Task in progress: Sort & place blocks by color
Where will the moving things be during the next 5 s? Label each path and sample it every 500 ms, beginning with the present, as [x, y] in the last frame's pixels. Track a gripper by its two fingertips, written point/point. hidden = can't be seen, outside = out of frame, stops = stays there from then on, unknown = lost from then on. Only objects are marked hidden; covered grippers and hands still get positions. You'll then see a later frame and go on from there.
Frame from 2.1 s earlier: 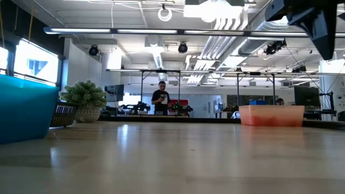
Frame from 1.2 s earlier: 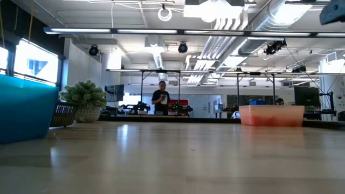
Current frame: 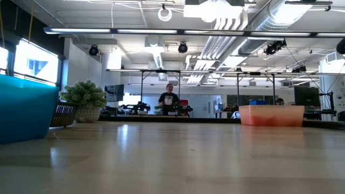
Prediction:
red block: hidden hidden hidden [212, 46] [188, 9] hidden hidden hidden hidden hidden hidden
robot's right gripper: outside outside [278, 102]/[294, 107] [205, 48]/[215, 56] [177, 5]/[184, 14] outside outside outside outside outside outside

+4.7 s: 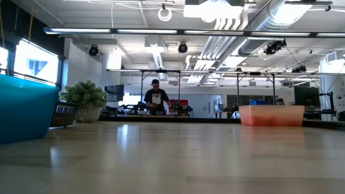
red block: hidden hidden [122, 1] [66, 0] hidden hidden hidden hidden hidden hidden hidden
robot's left gripper: outside outside outside [77, 17]/[76, 8] outside outside outside outside [38, 27]/[32, 1] [91, 1]/outside [91, 19]/[82, 3]
robot's right gripper: outside outside outside/[166, 2] [167, 7]/[174, 15] [175, 18]/[182, 25] [180, 23]/[187, 29] [182, 27]/[189, 32] [182, 27]/[189, 33] [175, 18]/[181, 27] [168, 7]/[174, 19] outside/[171, 15]

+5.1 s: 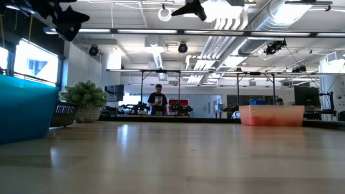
robot's left gripper: [91, 19]/[81, 3] [79, 29]/[67, 14] [81, 43]/[71, 30] [85, 45]/[78, 31] [92, 56]/[88, 44] [92, 59]/[91, 47] [93, 57]/[91, 50] stops
robot's right gripper: outside/[171, 15] outside/[170, 12] outside/[174, 10] outside outside/[243, 5] [259, 14]/[259, 30] [262, 53]/[264, 67] [262, 57]/[262, 71] [264, 56]/[262, 71] stops

